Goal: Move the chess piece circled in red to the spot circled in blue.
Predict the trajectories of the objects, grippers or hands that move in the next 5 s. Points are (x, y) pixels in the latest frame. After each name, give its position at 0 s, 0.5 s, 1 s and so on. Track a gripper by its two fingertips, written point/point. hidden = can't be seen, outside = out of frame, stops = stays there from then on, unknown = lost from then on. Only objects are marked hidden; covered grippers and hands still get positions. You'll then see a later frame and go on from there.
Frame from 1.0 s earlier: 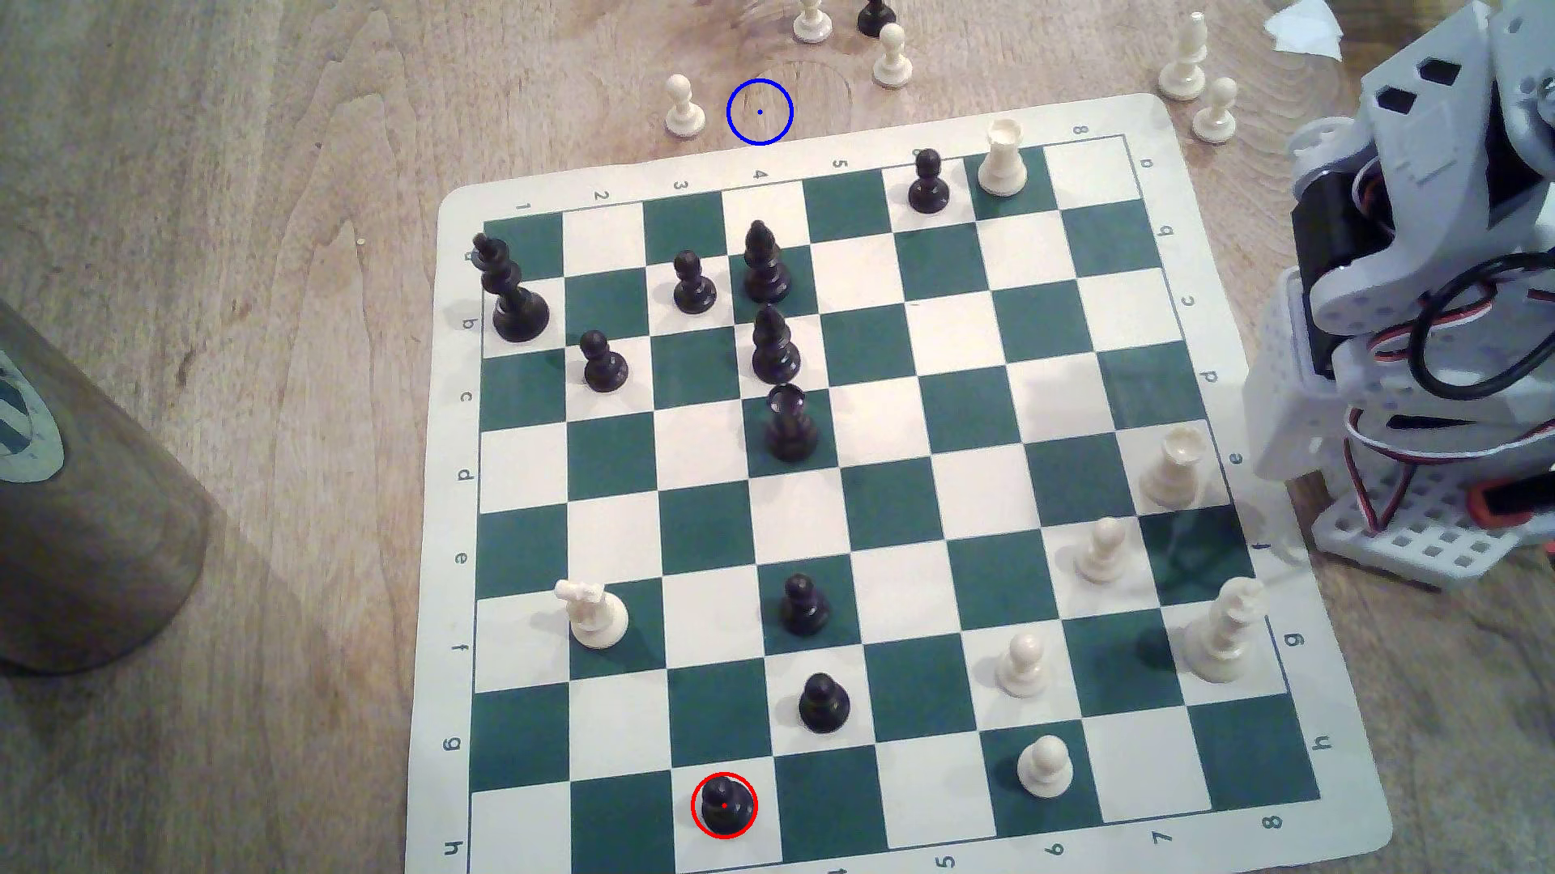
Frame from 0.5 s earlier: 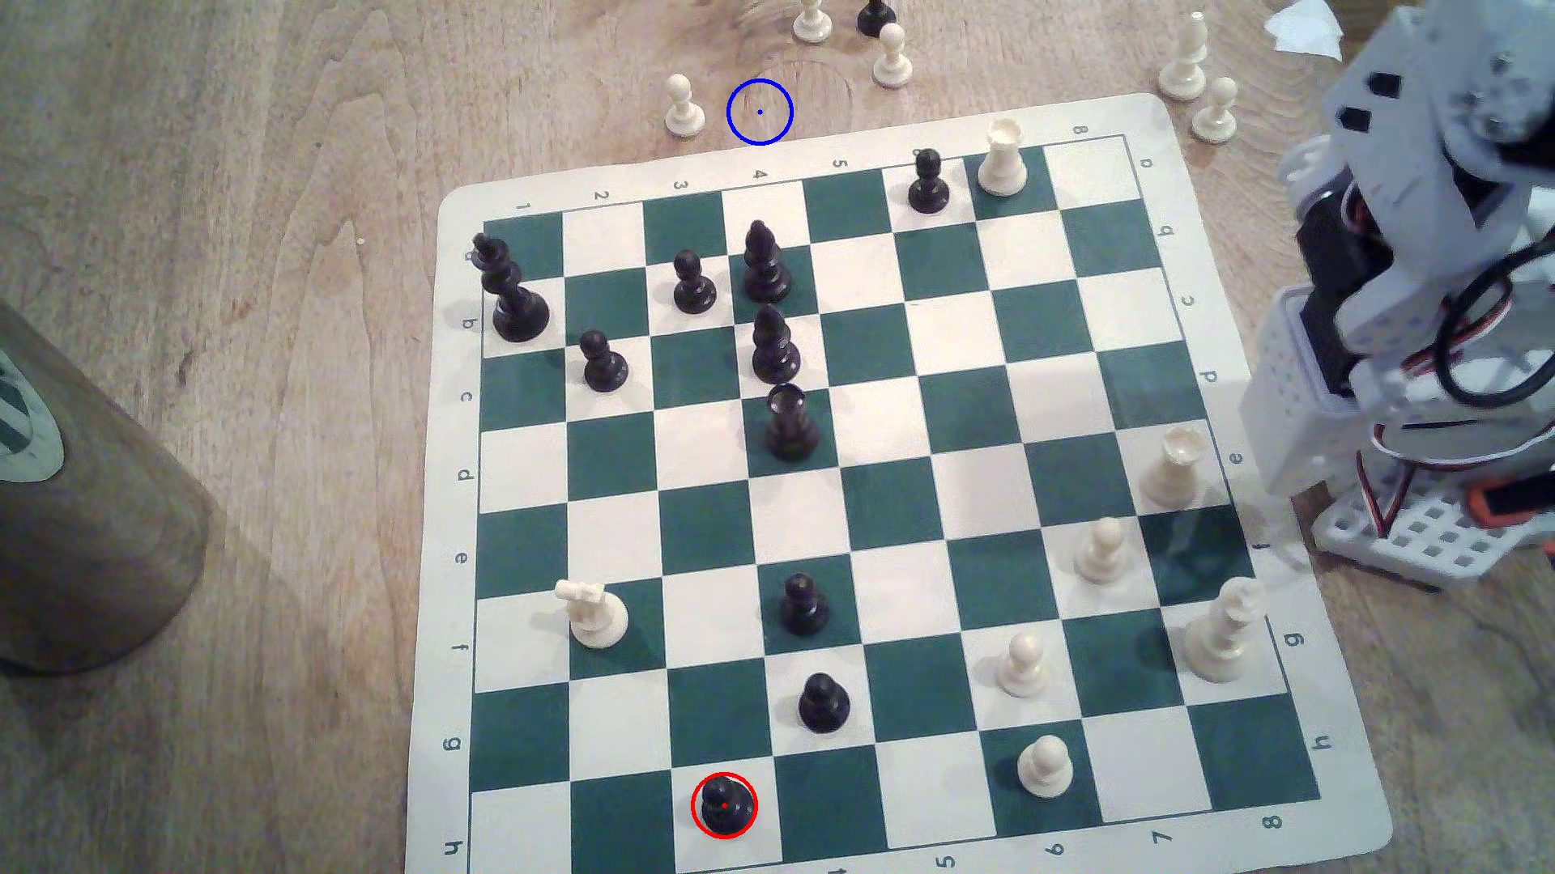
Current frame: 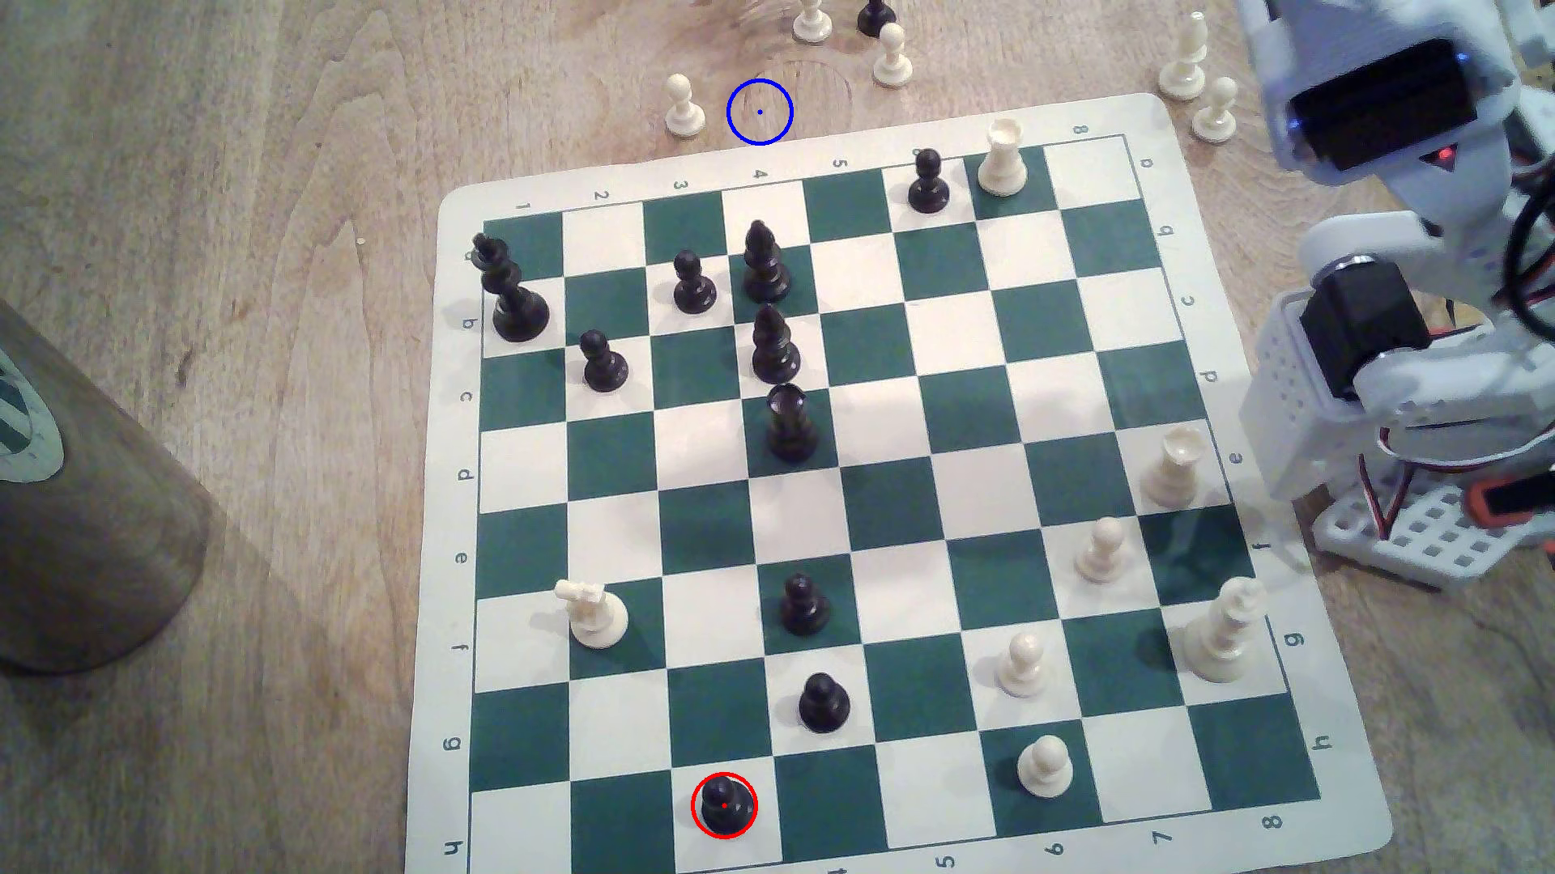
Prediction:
gripper: outside (845, 266)/(845, 265) (868, 636)/(868, 636) (805, 767)/(790, 726) (795, 821)/(784, 775) (790, 826)/(780, 781) (732, 831)/(724, 783) (711, 824)/(705, 778) (714, 841)/(710, 810) (723, 835)/(721, 818) (631, 438)/(632, 423)

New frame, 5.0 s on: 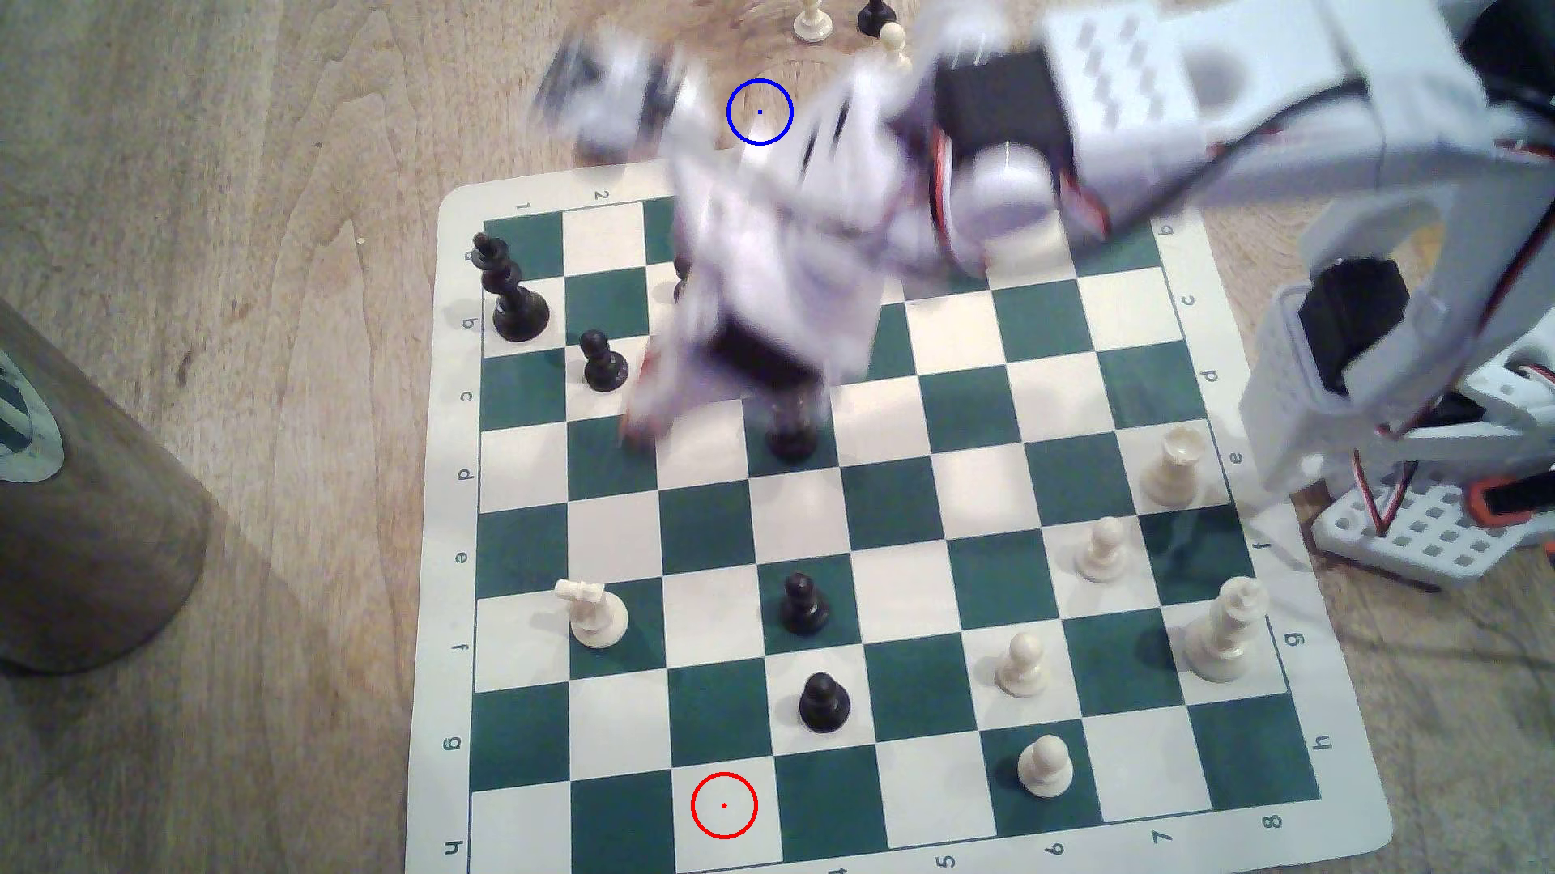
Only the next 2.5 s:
black pawn: hidden (763, 131) (775, 107) (738, 106) (755, 112) (753, 114)
gripper: (631, 438)/(632, 423) (737, 130)/(744, 118) (749, 106)/(755, 96) (703, 106)/(710, 96) (728, 109)/(734, 100) (720, 104)/(743, 72)

